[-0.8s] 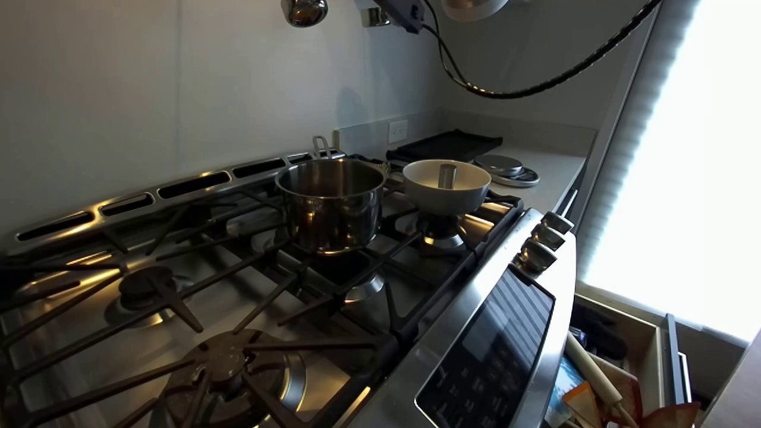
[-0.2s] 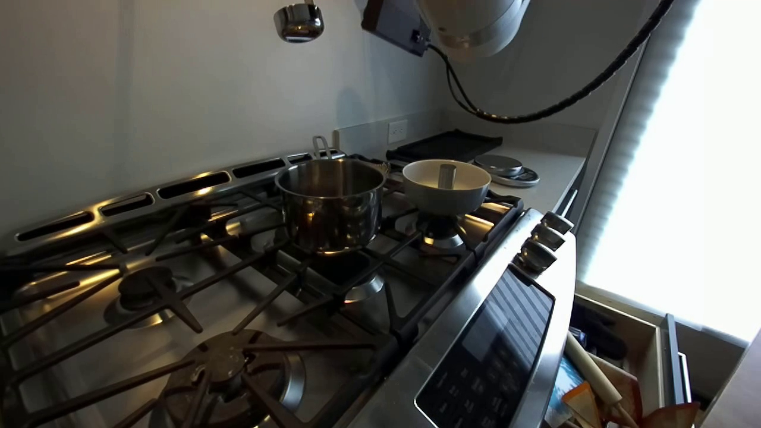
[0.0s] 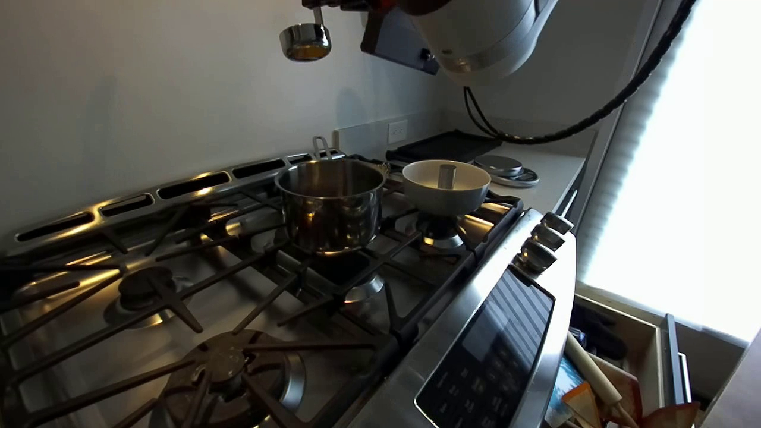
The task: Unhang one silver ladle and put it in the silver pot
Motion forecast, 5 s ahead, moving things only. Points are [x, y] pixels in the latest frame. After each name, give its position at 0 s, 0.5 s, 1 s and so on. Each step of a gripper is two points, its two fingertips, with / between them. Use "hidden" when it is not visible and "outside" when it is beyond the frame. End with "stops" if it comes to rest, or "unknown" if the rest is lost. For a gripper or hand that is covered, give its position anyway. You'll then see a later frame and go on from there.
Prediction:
silver ladle: [308, 23] [315, 30] [322, 38] [342, 79] [357, 108] [329, 127] [304, 146] [305, 161] [316, 157] [315, 166] [314, 174]
gripper: [308, 0]/outside [318, 1]/[316, 0] [322, 22]/[320, 21] [347, 83]/[345, 83] [359, 116]/[357, 116] [328, 130]/[326, 130] [303, 150]/[301, 150] [303, 162]/[299, 161] [313, 159]/[285, 149] [321, 91]/[275, 75] [305, 46]/[239, 5]

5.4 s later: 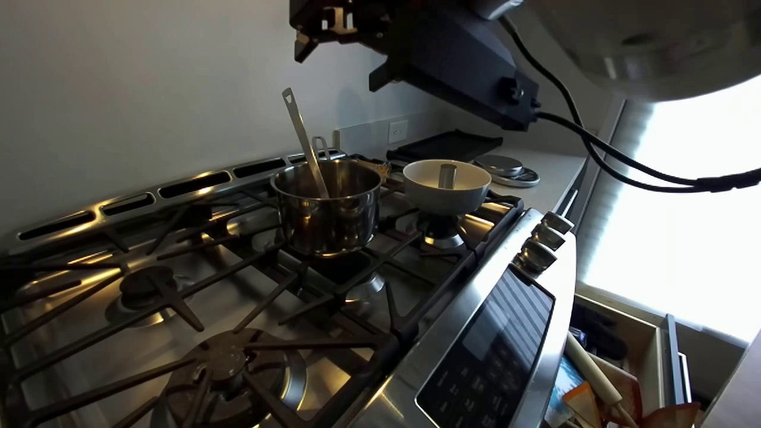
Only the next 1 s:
gripper: [368, 83]/[300, 56] [371, 98]/[304, 73] [408, 110]/[338, 83]

